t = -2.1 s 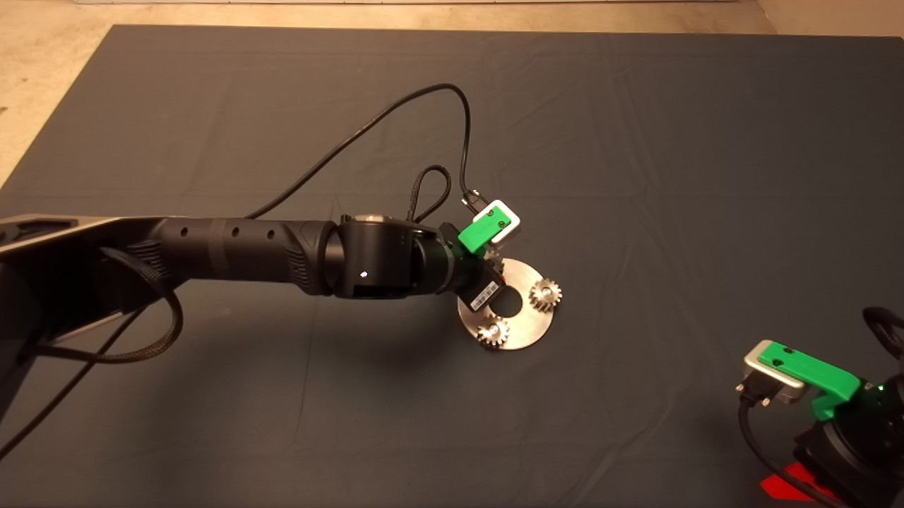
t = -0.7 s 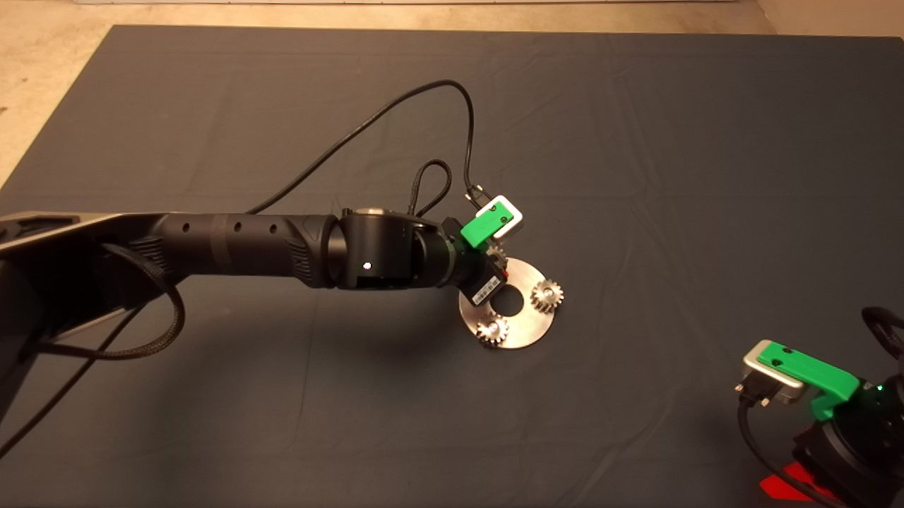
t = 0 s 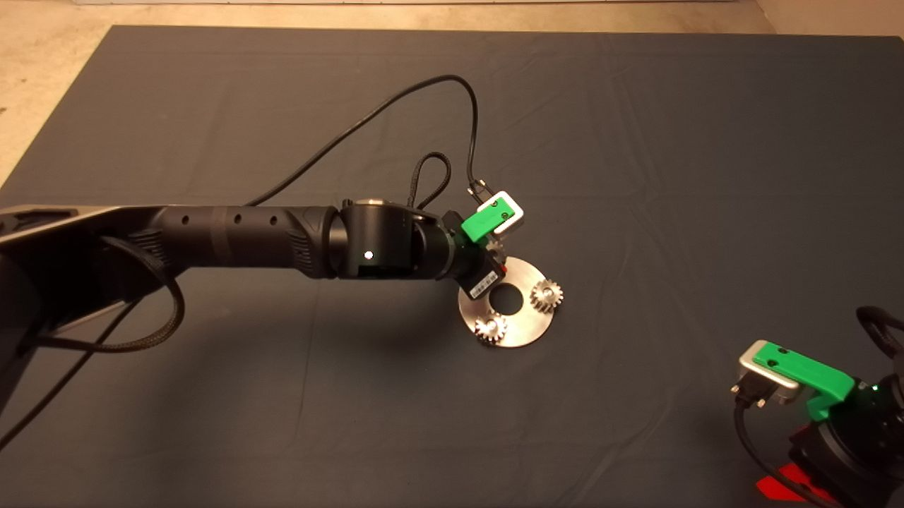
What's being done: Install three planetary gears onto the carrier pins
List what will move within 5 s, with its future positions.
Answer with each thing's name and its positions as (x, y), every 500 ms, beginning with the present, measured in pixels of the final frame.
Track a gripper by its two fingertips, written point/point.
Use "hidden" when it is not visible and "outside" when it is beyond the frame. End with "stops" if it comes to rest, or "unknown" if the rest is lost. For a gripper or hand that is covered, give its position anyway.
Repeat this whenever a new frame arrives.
small steel gear: (490, 248) (469, 227) (474, 221) (482, 224) (491, 230) (496, 237) (494, 241) stops
robot's left gripper: (486, 252)/(494, 262) (465, 235)/(473, 244) (473, 234)/(481, 243) (475, 230)/(484, 239) (491, 238)/(500, 247) (492, 241)/(501, 250) (491, 244)/(501, 253) stops
robot's right gripper: (769, 489)/(798, 450) (766, 492)/(794, 451) (760, 492)/(787, 450) (756, 493)/(782, 450) (753, 493)/(778, 450) (752, 493)/(777, 449) (750, 493)/(776, 450) (748, 493)/(773, 450) stops

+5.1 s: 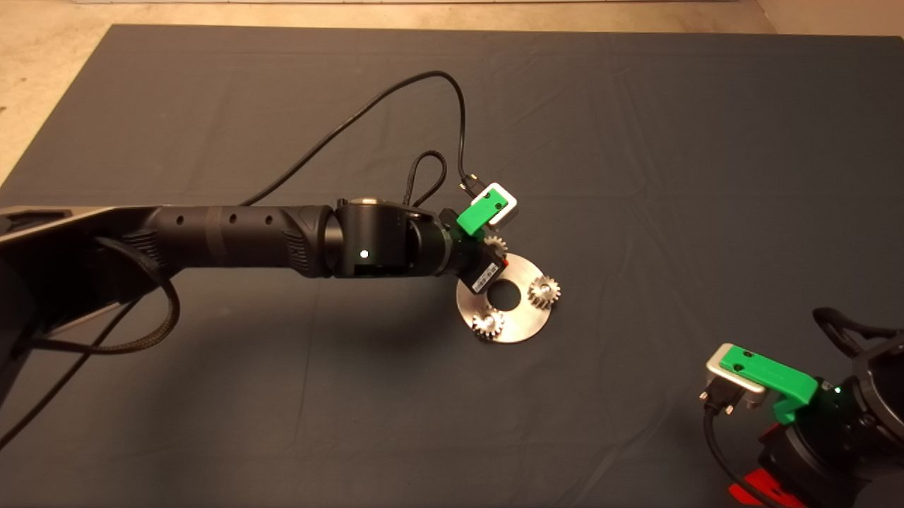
small steel gear: (492, 247) (492, 248) (493, 248) (495, 250) (500, 253) (504, 255) (505, 259) stops
robot's left gripper: (490, 249)/(499, 258) (489, 249)/(497, 258) (488, 248)/(497, 257) (494, 252)/(503, 261) (500, 258)/(509, 267) (503, 261)/(512, 270) (503, 264)/(511, 273) (501, 269)/(509, 280) (501, 269)/(508, 279) (504, 264)/(511, 274) (502, 261)/(509, 271)
robot's right gripper: (741, 494)/(767, 450) (737, 495)/(762, 450) (727, 497)/(752, 451) (725, 497)/(750, 452) (725, 497)/(750, 452) (724, 492)/(750, 447) (748, 417)/(782, 386) (776, 418)/(810, 388) (783, 445)/(816, 411) (786, 466)/(817, 431) (787, 477)/(818, 441)

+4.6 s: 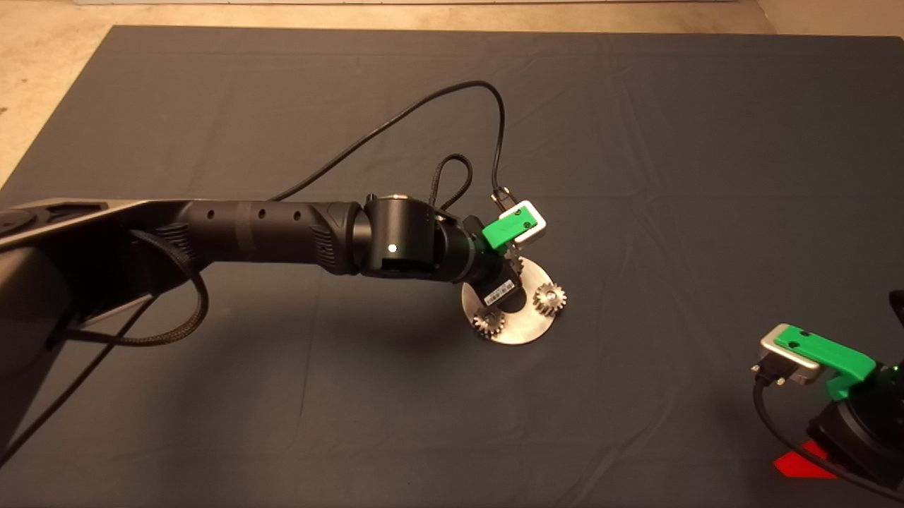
small steel gear: (507, 267) (506, 264) (493, 258) (488, 257) stops
robot's left gripper: (504, 264)/(511, 274) (502, 261)/(509, 271) (487, 249)/(493, 259) (486, 249)/(493, 259) (483, 250)/(490, 260) (480, 249)/(489, 262) (479, 248)/(492, 266) (478, 247)/(495, 270) (454, 266)/(476, 299) (361, 301)/(385, 337) (329, 352)/(360, 391)
robot's right gripper: (786, 468)/(817, 433) (787, 479)/(818, 443) (787, 482)/(817, 446) (787, 486)/(817, 449) (787, 486)/(816, 449) (787, 487)/(817, 451) (787, 487)/(817, 450) (787, 486)/(816, 450) (777, 491)/(804, 453) outside/(754, 476) outside/(692, 486)

